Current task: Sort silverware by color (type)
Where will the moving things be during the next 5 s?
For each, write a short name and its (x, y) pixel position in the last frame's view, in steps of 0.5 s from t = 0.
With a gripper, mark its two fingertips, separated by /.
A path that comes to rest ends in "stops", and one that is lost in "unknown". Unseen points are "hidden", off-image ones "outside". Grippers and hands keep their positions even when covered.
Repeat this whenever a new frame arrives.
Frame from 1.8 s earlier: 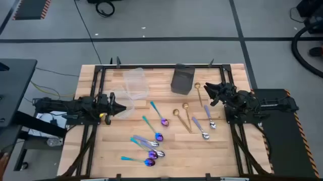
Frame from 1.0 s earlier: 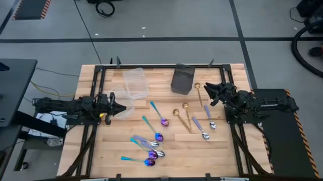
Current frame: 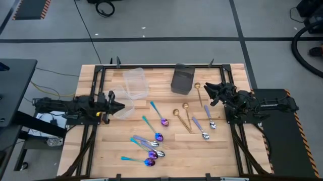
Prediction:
robot's left gripper: (125, 105)/(125, 107) (120, 99)/(120, 100) (121, 93)/(121, 94) (122, 93)/(122, 94) (124, 92)/(125, 96) (125, 92)/(126, 97) (124, 92)/(125, 96) (124, 92)/(125, 96) (124, 92)/(125, 96) (125, 93)/(126, 97) (130, 95)/(132, 99)
robot's right gripper: (204, 86)/(205, 83) (206, 83)/(208, 80) (199, 87)/(201, 85) (190, 95)/(193, 92) (181, 108)/(183, 105) (184, 112)/(186, 109) (187, 115)/(189, 112) (187, 115)/(187, 114) (185, 114)/(186, 114) (179, 106)/(179, 105) (176, 92)/(176, 92)

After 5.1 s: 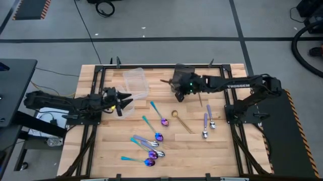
gold spoon: hidden hidden (184, 72) (181, 73) (182, 76) (183, 79) stops
robot's left gripper: (132, 95)/(134, 99) (136, 96)/(137, 101) (136, 95)/(138, 100) (136, 95)/(138, 100) (136, 95)/(138, 100) (136, 96)/(138, 100) (136, 96)/(138, 100) (138, 106)/(139, 112) (145, 115)/(145, 121) (146, 118)/(147, 124) (151, 122)/(151, 128)
robot's right gripper: (175, 89)/(175, 89) (178, 74)/(178, 74) (181, 70)/(181, 70) (180, 72)/(180, 71) (182, 76)/(182, 76) (182, 79)/(183, 78) (181, 79)/(184, 77) (176, 77)/(179, 74) (170, 99)/(172, 96) (168, 115)/(170, 111) (171, 122)/(172, 117)

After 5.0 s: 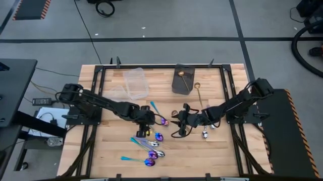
iridescent spoon with teal handle: (154, 130) (154, 130) (154, 130) (154, 130) (151, 130) (148, 127) (145, 122) (139, 115) (130, 109) (126, 107) (122, 105)
robot's left gripper: (151, 122)/(151, 128) (155, 124)/(152, 130) (155, 125)/(151, 130) (153, 128)/(151, 131) (150, 129)/(150, 130) (147, 125)/(147, 126) (146, 122)/(146, 122) (136, 112)/(136, 113) (127, 106)/(127, 106) (121, 101)/(121, 101) (118, 102)/(117, 102)

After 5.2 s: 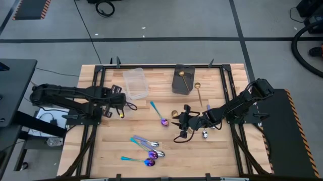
robot's left gripper: (118, 102)/(118, 102) (120, 104)/(119, 104) (126, 96)/(125, 101) (146, 118)/(145, 123) (149, 135)/(147, 140) (147, 137)/(145, 142) (141, 129)/(140, 133) (146, 136)/(145, 141) (147, 137)/(146, 143) (147, 135)/(145, 140) (145, 136)/(145, 138)

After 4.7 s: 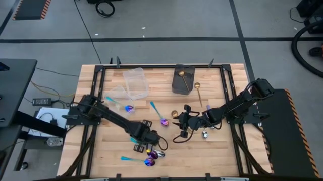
silver spoon with lavender handle: hidden hidden hidden hidden (138, 109) (137, 103) (136, 95) (136, 87) (138, 82) (139, 84) (140, 86)
robot's left gripper: (146, 135)/(145, 139) (145, 136)/(145, 137) (144, 124)/(144, 126) (141, 115)/(140, 117) (138, 108)/(138, 110) (136, 99)/(136, 101) (135, 91)/(135, 92) (137, 85)/(137, 87) (135, 82)/(137, 83) (135, 82)/(136, 83) (140, 82)/(143, 85)

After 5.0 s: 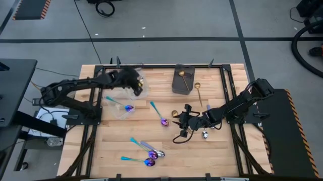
robot's left gripper: (140, 82)/(143, 85) (148, 116)/(147, 121) (146, 132)/(145, 137) (147, 135)/(146, 140) (148, 137)/(146, 142) (150, 141)/(148, 146) (151, 143)/(150, 148) (151, 143)/(150, 148) (150, 141)/(148, 146) (148, 141)/(148, 142) (147, 136)/(147, 136)
robot's right gripper: (173, 122)/(173, 117) (172, 123)/(173, 119) (172, 123)/(172, 118) (173, 123)/(173, 119) (173, 121)/(174, 116) (175, 118)/(176, 114) (175, 115)/(176, 110) stops

